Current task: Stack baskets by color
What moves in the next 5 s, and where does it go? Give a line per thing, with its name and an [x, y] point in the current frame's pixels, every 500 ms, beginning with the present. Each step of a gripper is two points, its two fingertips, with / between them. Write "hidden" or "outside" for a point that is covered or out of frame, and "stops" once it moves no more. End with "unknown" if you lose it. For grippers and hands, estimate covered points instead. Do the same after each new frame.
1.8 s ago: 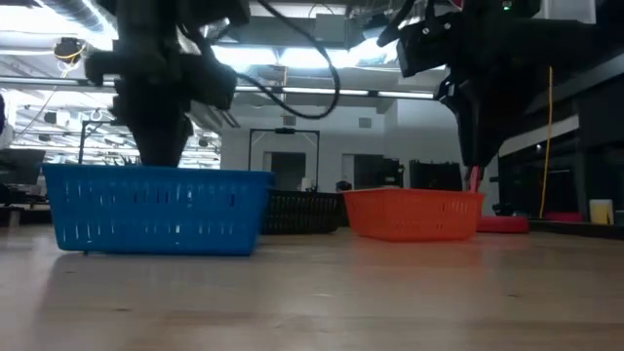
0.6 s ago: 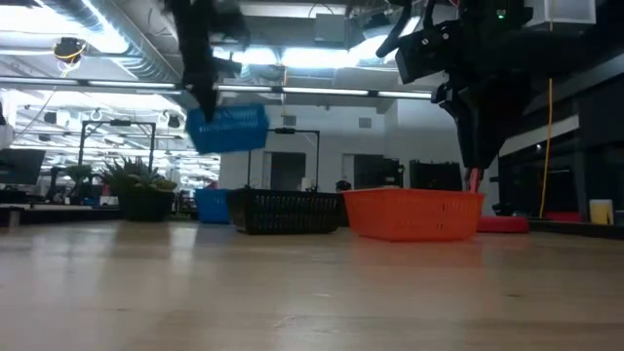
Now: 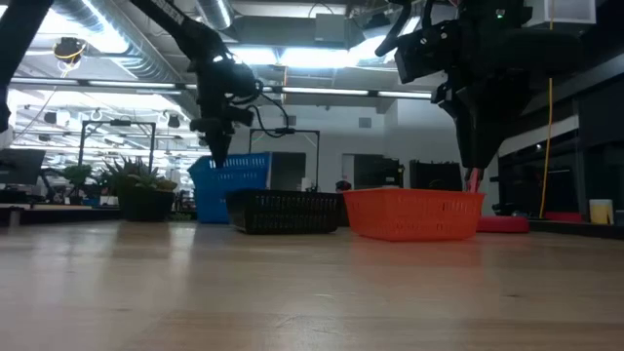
blue plastic basket: [230, 175] [233, 184] [233, 184] [233, 184] [235, 183] [234, 199] [234, 203] stops
robot's left gripper: [221, 167]/[221, 167] [227, 169]/[226, 170] [240, 142]/[240, 143] [242, 165]/[243, 169] [242, 172]/[243, 176] [247, 175]/[247, 179] [225, 163]/[224, 162] [230, 192]/[229, 192] [240, 189]/[240, 190] [218, 152]/[218, 152] [175, 136]/[175, 135]
robot's right gripper: [478, 178]/[468, 177] [477, 178]/[468, 177] [477, 178]/[468, 177] [476, 177]/[467, 175] [476, 177]/[468, 175] [481, 177]/[472, 174] [479, 176]/[468, 173] [479, 177]/[469, 173] [479, 177]/[469, 173] [448, 177]/[441, 172] [435, 183]/[424, 184]

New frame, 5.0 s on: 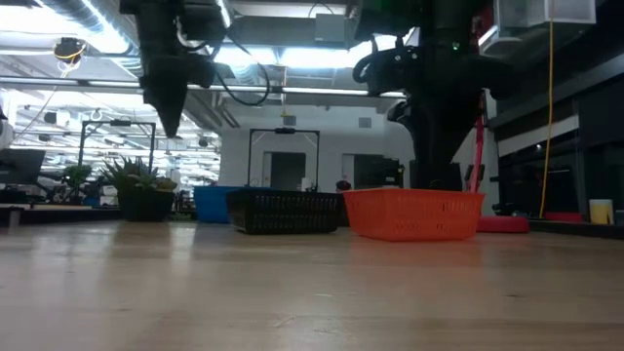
orange plastic basket: [413, 214] [413, 214] [423, 191] [404, 139] [390, 148] [399, 166] [402, 179] [402, 191] [401, 203] stops
robot's left gripper: [175, 136]/[175, 135] [139, 167]/[140, 166] [143, 128]/[143, 125] [157, 57]/[157, 49] [191, 80]/[188, 73] [189, 88]/[186, 83] [188, 96]/[185, 90] [188, 98]/[184, 93] [185, 109]/[182, 104] stops
robot's right gripper: [435, 183]/[424, 184] [437, 233]/[425, 230] [434, 219]/[434, 219] [403, 160]/[403, 160] [382, 159]/[382, 159] [397, 185]/[397, 185] [400, 190]/[399, 189] [404, 186]/[402, 184] [327, 137]/[322, 140] [298, 186]/[293, 185] [306, 215]/[303, 214]

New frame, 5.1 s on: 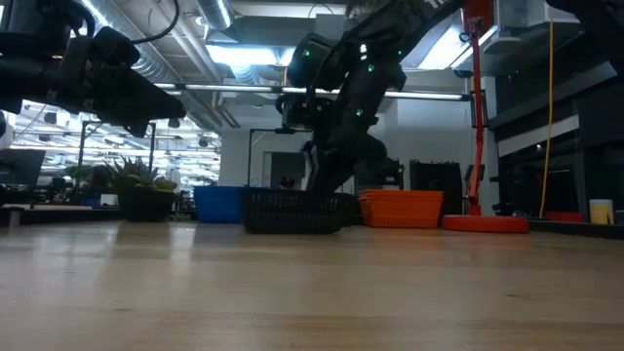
black plastic basket: [293, 211] [304, 133] [316, 153] [321, 179] [321, 182] [321, 185] [321, 184] [320, 185] [320, 192] [320, 200] [320, 208]
robot's left gripper: [185, 111]/[182, 106] [182, 125]/[178, 120] [182, 124]/[179, 120] [182, 124]/[179, 120] [183, 124]/[179, 120] [183, 124]/[179, 120] [182, 124]/[179, 120] [182, 124]/[179, 120] [182, 124]/[179, 120] [183, 125]/[179, 120] [180, 132]/[177, 127]
robot's right gripper: [304, 214]/[303, 213] [314, 135]/[314, 135] [322, 154]/[322, 154] [328, 179]/[328, 178] [327, 178]/[328, 175] [311, 160]/[313, 156] [327, 181]/[329, 175] [314, 164]/[315, 157] [328, 178]/[330, 172] [337, 163]/[338, 156] [390, 139]/[392, 138]

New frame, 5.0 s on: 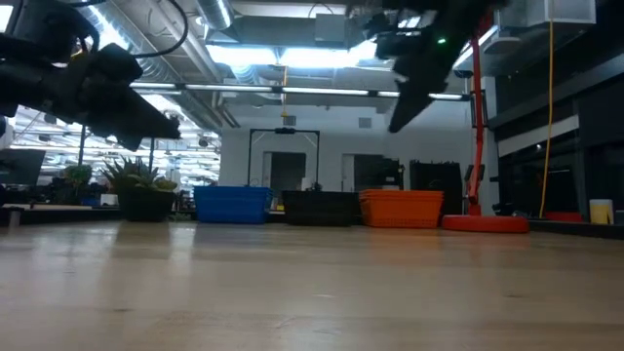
robot's left gripper: [180, 132]/[177, 127] [175, 123]/[170, 118] [189, 108]/[190, 101] stops
robot's right gripper: [390, 139]/[392, 138] [437, 124]/[438, 126] [462, 140]/[458, 142] [483, 138]/[473, 141] [519, 116]/[506, 120] [531, 74]/[517, 78] [535, 66]/[520, 75] stops

